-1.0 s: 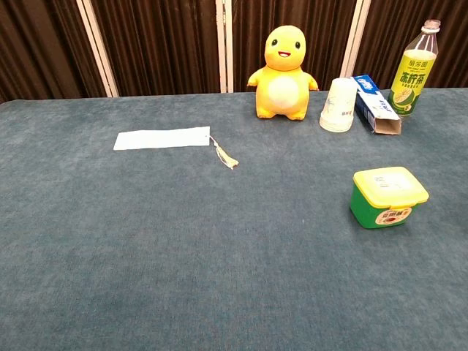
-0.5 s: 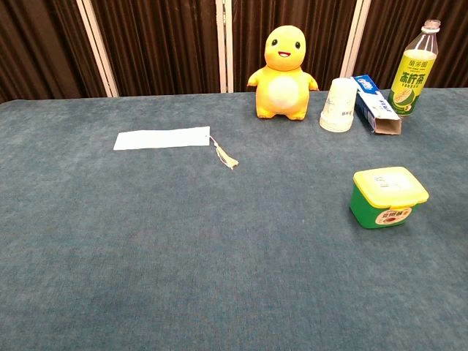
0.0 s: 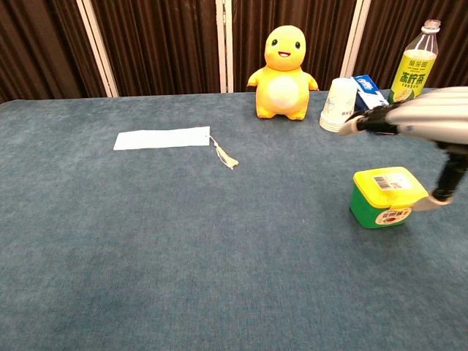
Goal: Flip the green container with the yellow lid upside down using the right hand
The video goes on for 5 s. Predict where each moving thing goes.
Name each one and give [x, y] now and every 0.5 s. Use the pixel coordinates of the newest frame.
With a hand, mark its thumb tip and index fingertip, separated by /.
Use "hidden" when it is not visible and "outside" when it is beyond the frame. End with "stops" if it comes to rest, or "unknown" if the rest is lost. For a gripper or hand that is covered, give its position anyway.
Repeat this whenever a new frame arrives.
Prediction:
green container with yellow lid: [386, 197] [386, 197] [382, 186] [355, 165] [350, 171] [352, 203] [363, 208] [367, 211] [365, 209] [363, 205] [353, 193]
right robot hand: [413, 208]/[340, 132] [392, 221]/[322, 166] [391, 203]/[344, 165] [361, 186]/[331, 146] [354, 190]/[332, 143] [364, 221]/[333, 157] [414, 226]/[370, 141] [421, 234]/[344, 151] [389, 240]/[306, 191] [358, 237]/[326, 220] [338, 218]/[314, 198]

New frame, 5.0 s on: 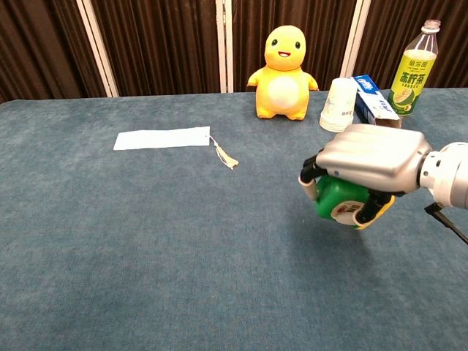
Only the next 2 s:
green container with yellow lid: [353, 193] [353, 198] [369, 211] [391, 225] [396, 227]
right robot hand: [338, 218]/[314, 198] [334, 214]/[315, 190] [350, 219]/[338, 200] [417, 223]/[394, 199] [444, 109]/[456, 78]

